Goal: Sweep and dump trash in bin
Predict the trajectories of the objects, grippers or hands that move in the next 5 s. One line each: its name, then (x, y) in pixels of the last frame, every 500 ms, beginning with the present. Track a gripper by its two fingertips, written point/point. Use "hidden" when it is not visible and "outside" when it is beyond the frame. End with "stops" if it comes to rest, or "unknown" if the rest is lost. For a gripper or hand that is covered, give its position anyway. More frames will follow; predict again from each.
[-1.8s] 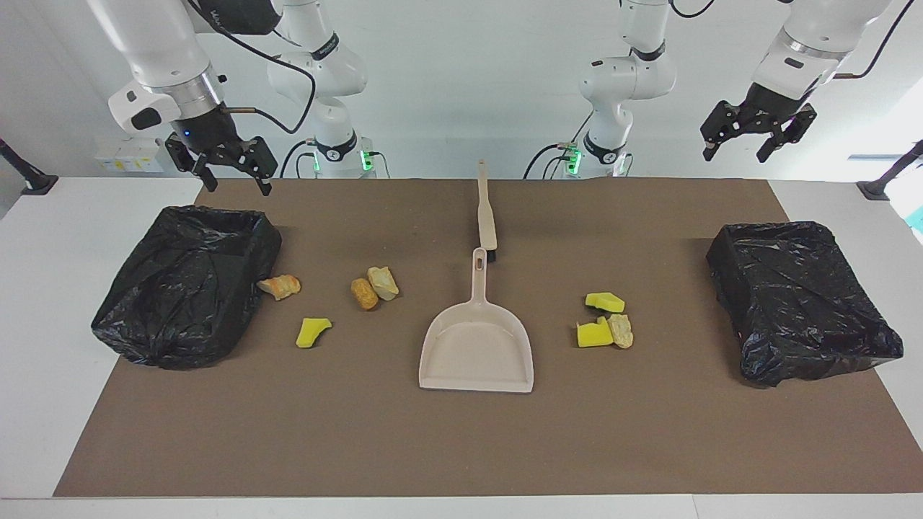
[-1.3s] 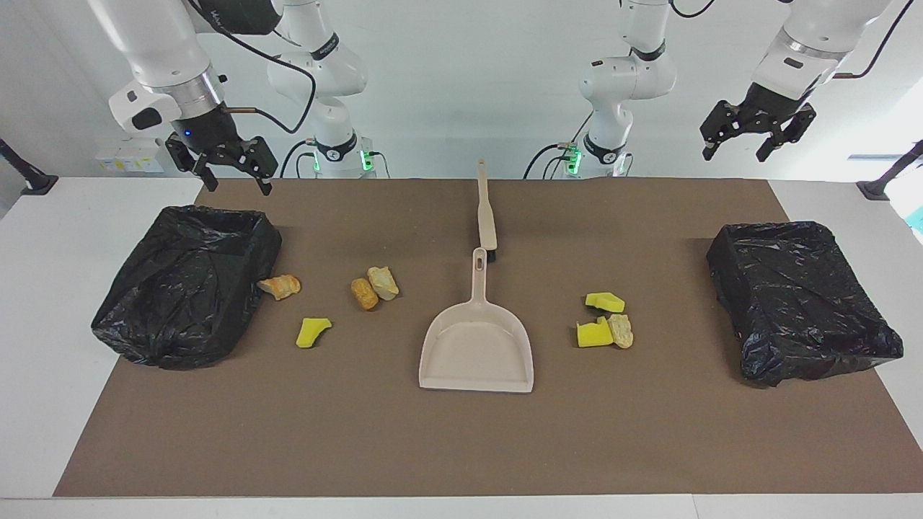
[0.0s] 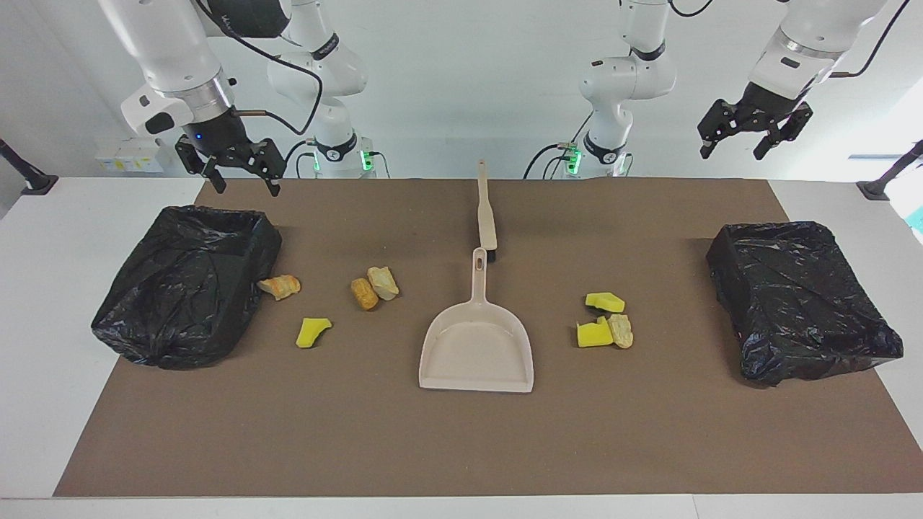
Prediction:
beige hand brush with black bristles: (486, 218) (486, 218) (486, 218) (486, 218) (486, 218) (486, 218) (486, 218) (505, 206) (558, 192) (630, 214) (672, 255)
robot's left gripper: (707, 155)/(757, 155) (674, 151)/(722, 152) (591, 159)/(636, 159) (510, 172)/(549, 171) (468, 192)/(502, 190) (470, 191)/(502, 190) (475, 187)/(485, 187) (495, 173)/(504, 172) (554, 141)/(564, 142) (618, 163)/(629, 164) (665, 223)/(676, 223)
robot's right gripper: (225, 190)/(275, 193) (225, 190)/(276, 193) (235, 201)/(285, 202) (263, 214)/(313, 213) (304, 235)/(353, 232) (344, 251)/(391, 244) (406, 275)/(449, 268) (450, 283)/(490, 282) (462, 281)/(495, 283) (467, 279)/(492, 281) (470, 273)/(483, 274)

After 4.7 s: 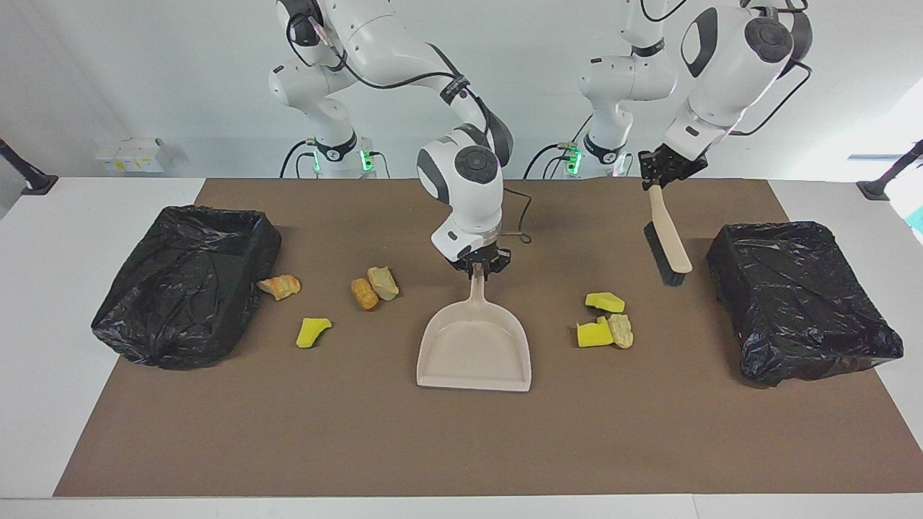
beige dustpan: (475, 340) (477, 329) (476, 318) (463, 307) (471, 302) (478, 302) (482, 303) (488, 305) (476, 306) (440, 291) (360, 278)
beige hand brush with black bristles: (665, 236) (678, 269) (677, 291) (651, 299) (623, 306) (585, 302) (542, 291) (518, 275) (533, 244) (557, 242) (535, 231)
yellow sponge piece: (604, 303) (604, 303) (604, 303) (604, 303) (592, 305) (557, 302) (513, 285) (485, 287) (473, 283) (438, 266) (361, 253)
yellow sponge piece: (594, 333) (594, 333) (594, 333) (594, 333) (581, 339) (545, 340) (522, 337) (503, 329) (492, 327) (456, 312) (380, 301)
small pale croissant: (620, 330) (620, 330) (620, 330) (620, 330) (606, 333) (568, 330) (526, 310) (498, 301) (489, 298) (454, 283) (380, 269)
robot's left gripper: (645, 186)/(656, 187) (666, 241)/(677, 241) (655, 250)/(665, 249) (631, 259)/(641, 258) (602, 265)/(612, 264) (568, 266)/(578, 266) (527, 251)/(536, 252) (505, 237)/(514, 237) (527, 200)/(537, 201) (544, 196)/(554, 196) (518, 191)/(529, 191)
robot's right gripper: (472, 278)/(485, 279) (463, 264)/(477, 263) (427, 262)/(439, 256) (395, 275)/(402, 264) (403, 283)/(407, 272) (414, 292)/(416, 281) (417, 296)/(419, 285) (423, 298)/(425, 287) (407, 298)/(410, 287) (367, 284)/(370, 272) (280, 279)/(284, 266)

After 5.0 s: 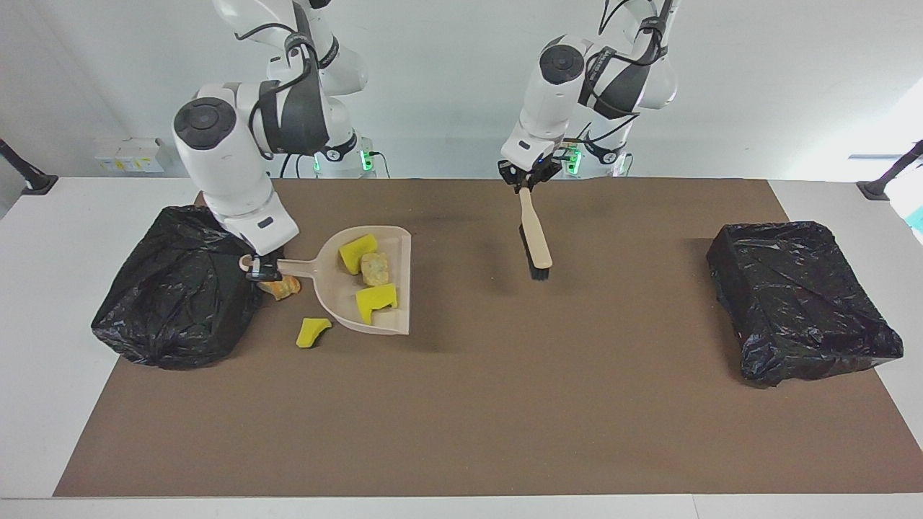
beige dustpan: (355, 277) (264, 270) (191, 256) (150, 245) (136, 238) (125, 231) (177, 233) (228, 241) (284, 258) (351, 284) (418, 319)
beige hand brush with black bristles: (534, 231) (500, 234) stops
yellow sponge piece: (356, 252) (268, 244) (205, 231) (181, 229) (189, 239) (186, 247) hidden hidden (218, 239) stops
yellow sponge piece: (375, 300) (277, 293) (202, 281) (169, 276) (174, 278) (168, 280) (164, 286) stops
small pale croissant: (375, 268) (282, 262) (220, 253) (203, 258) (222, 271) (222, 271) hidden hidden (222, 271) stops
robot's left gripper: (516, 192)/(526, 191) (485, 200)/(495, 199) (485, 204)/(494, 203) (482, 209)/(507, 206) (526, 225)/(561, 220) (594, 223)/(631, 223) (657, 212)/(700, 212) (691, 172)/(740, 172) (707, 162)/(758, 159) stops
robot's right gripper: (275, 279)/(278, 265) (176, 268)/(181, 254) (86, 235)/(94, 222) (66, 208)/(77, 197) (43, 186)/(53, 175) (32, 177)/(43, 166) (66, 164)/(76, 153) (155, 181)/(169, 174) (236, 190)/(252, 185) (331, 207)/(346, 205) (412, 250)/(426, 249)

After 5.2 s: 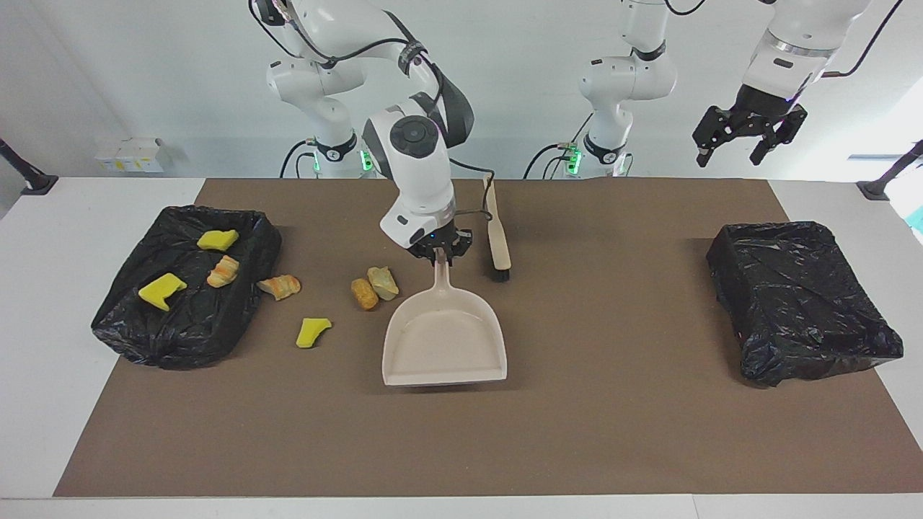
beige dustpan: (443, 333) (476, 359) stops
beige hand brush with black bristles: (498, 235) (498, 235) (498, 235) (498, 235) (498, 235) (498, 235) (498, 235) (492, 230) (483, 221) (413, 217) (316, 245)
robot's right gripper: (436, 264)/(450, 264) (471, 298)/(484, 298) (457, 291)/(498, 289) (475, 237)/(513, 236) (472, 206)/(507, 205) (475, 200)/(502, 199) (477, 199)/(499, 198) (487, 200)/(497, 199) (477, 183)/(487, 183) (418, 172)/(428, 174) (335, 196)/(345, 201)

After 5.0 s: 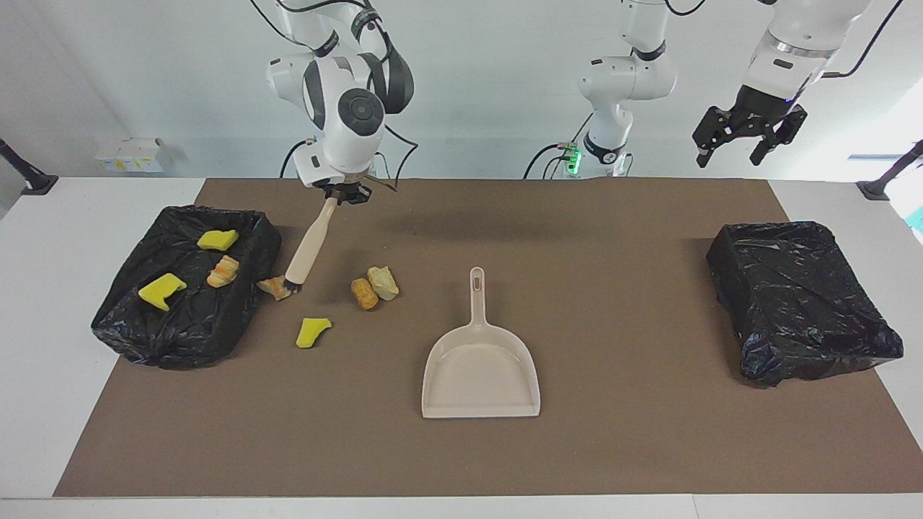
beige hand brush with black bristles: (310, 247) (284, 245) (292, 252) (315, 263) (337, 260) (316, 266) (297, 283) (292, 300) (297, 303) (298, 294) (294, 281)
small golden croissant: (280, 287) (280, 287) (283, 288) (298, 294) (334, 298) stops
curved yellow-green sponge piece: (312, 332) (312, 332) (312, 332) (312, 332) (312, 332) (312, 332) (312, 332) (312, 330) (313, 326) (318, 320) (321, 311)
robot's left gripper: (704, 164)/(754, 161) (704, 164)/(754, 161) (704, 164)/(754, 161) (704, 164)/(754, 161) (703, 164)/(753, 161) (610, 181)/(661, 183) (517, 244)/(562, 245) (472, 292)/(513, 292) (456, 290)/(496, 291) (466, 300)/(501, 301) (476, 306)/(490, 306)
robot's right gripper: (331, 196)/(342, 201) (306, 199)/(316, 205) (306, 210)/(315, 215) (328, 223)/(338, 226) (344, 212)/(355, 215) (321, 214)/(333, 216) (292, 235)/(304, 235) (279, 258)/(291, 257) (289, 259)/(301, 258) (290, 254)/(302, 253) (282, 238)/(293, 236)

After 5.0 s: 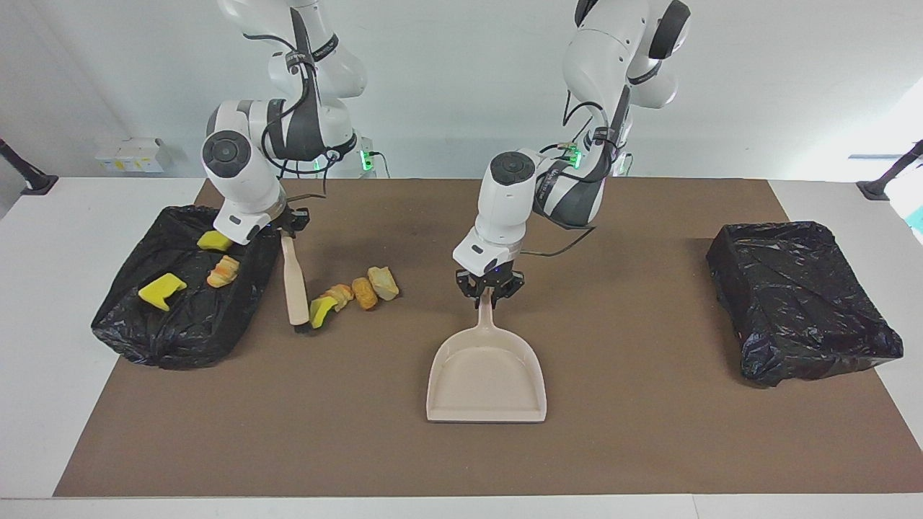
beige dustpan: (486, 369) (519, 365) (550, 331) (537, 297) (516, 289) (513, 288) (512, 288) stops
beige hand brush with black bristles: (294, 280) (296, 276) (303, 274) (330, 272) (360, 271) (380, 271) (393, 271) (396, 270) (416, 268) (459, 265) (487, 262)
small golden croissant: (336, 297) (336, 295) (337, 293) (353, 285) (378, 277) (399, 277) (412, 277) (415, 277) (433, 278) (470, 274) (498, 271)
orange bread roll: (363, 294) (363, 294) (363, 293) (374, 284) (397, 276) (418, 275) (431, 274) (433, 274) (445, 272) (481, 275) (511, 280)
small pale croissant: (382, 283) (382, 283) (383, 283) (396, 277) (419, 271) (438, 268) (450, 265) (451, 265) (456, 262) (463, 271) (464, 283)
curved yellow-green sponge piece: (322, 310) (320, 308) (320, 306) (343, 303) (371, 301) (395, 301) (410, 301) (411, 301) (430, 304) (475, 308) (503, 308)
robot's left gripper: (477, 306)/(491, 307) (530, 305)/(545, 309) (612, 279)/(622, 289) (595, 266)/(600, 277) (571, 259)/(576, 270) (566, 258)/(572, 269) (566, 258)/(572, 269) (566, 258)/(572, 269) (565, 258)/(571, 269) (564, 259)/(570, 269) (556, 260)/(562, 270)
robot's right gripper: (281, 238)/(293, 236) (285, 235)/(295, 233) (295, 232)/(306, 232) (330, 229)/(341, 229) (361, 227)/(371, 228) (392, 227)/(402, 227) (393, 230)/(403, 230) (398, 228)/(408, 228) (420, 226)/(430, 226) (464, 223)/(474, 223) (482, 210)/(493, 209)

